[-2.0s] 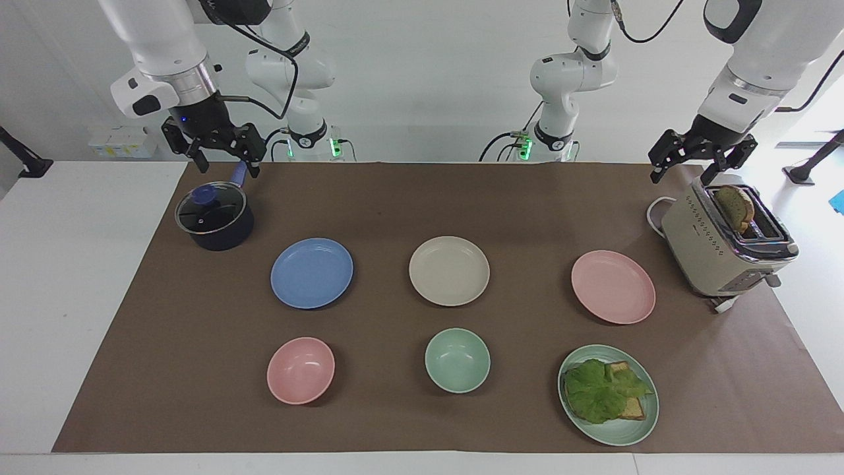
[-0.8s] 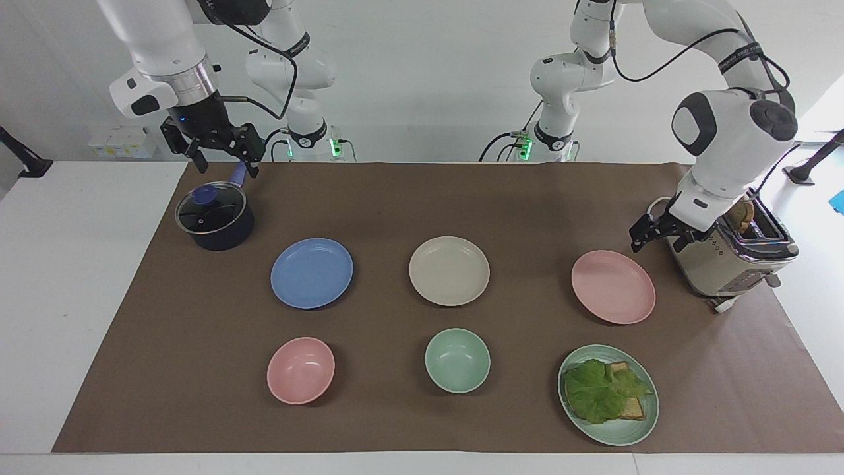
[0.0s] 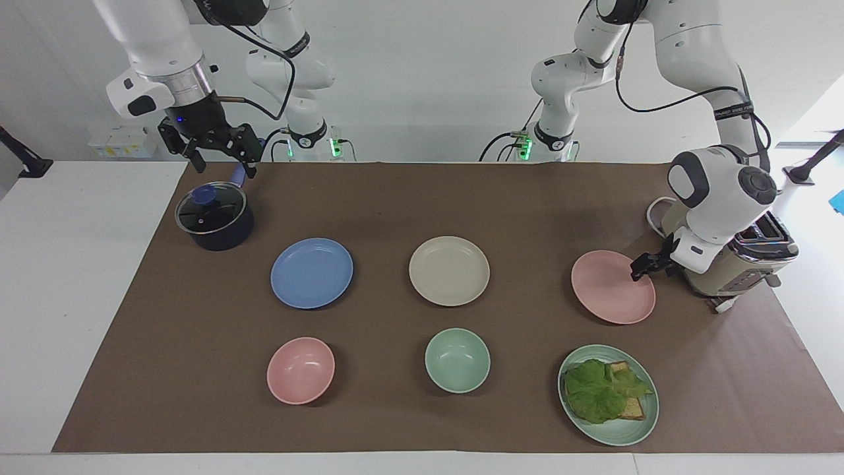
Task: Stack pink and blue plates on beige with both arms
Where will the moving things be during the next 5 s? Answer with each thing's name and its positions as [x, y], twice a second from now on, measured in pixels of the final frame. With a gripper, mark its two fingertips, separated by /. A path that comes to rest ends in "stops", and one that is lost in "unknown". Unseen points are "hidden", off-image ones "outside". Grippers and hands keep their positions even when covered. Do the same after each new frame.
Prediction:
pink plate: [613, 286] [612, 286] [606, 284] [584, 262] [527, 258] [465, 262] [452, 267] stops
robot's left gripper: [637, 278]/[669, 274] [631, 277]/[644, 274] [638, 271]/[640, 271] [627, 249]/[628, 249] [542, 245]/[544, 245] [498, 253]/[500, 253] [486, 255]/[508, 253] [541, 267]/[578, 266] [634, 225]/[679, 229] [647, 205]/[695, 210] [647, 205]/[694, 210]
robot's right gripper: [203, 169]/[250, 174] [203, 169]/[250, 174] [202, 169]/[248, 174] [201, 169]/[248, 174] [199, 169]/[246, 174] [199, 169]/[246, 174] [200, 169]/[246, 175] [199, 171]/[246, 177] [210, 202]/[254, 206] [234, 249]/[273, 252] [251, 276]/[287, 277]

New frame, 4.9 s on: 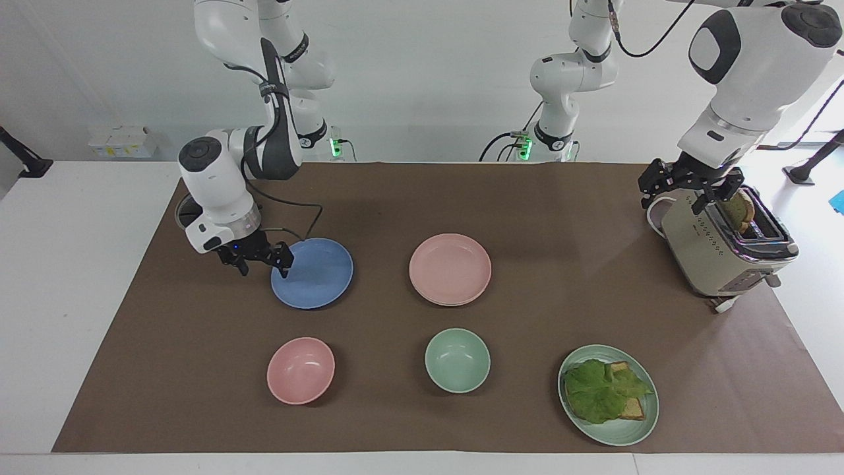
blue plate: [311, 273] [311, 273] [311, 273] [327, 277] [365, 259] [409, 255] [441, 252] [452, 252] [451, 252] [450, 257] [450, 263]
robot's right gripper: [250, 275]/[286, 277] [261, 279]/[288, 278] [269, 279]/[281, 278] [280, 280]/[282, 280] [331, 257]/[332, 256] [379, 254]/[381, 254] [411, 252]/[413, 252] [413, 253]/[415, 253] [412, 254]/[414, 254] [409, 262]/[411, 262] [405, 264]/[416, 262]

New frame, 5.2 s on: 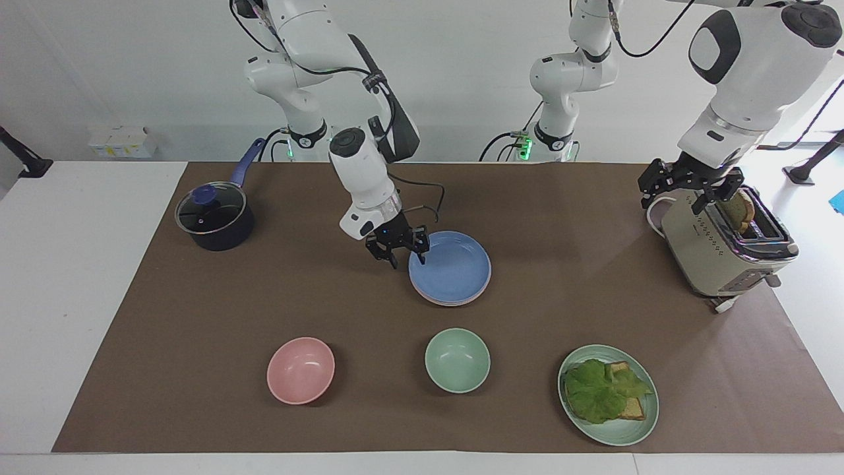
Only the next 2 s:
robot's right gripper: [398, 266]/[421, 262] [322, 258]/[359, 256] [242, 209]/[283, 211] [209, 169]/[256, 174] [206, 174]/[254, 178]

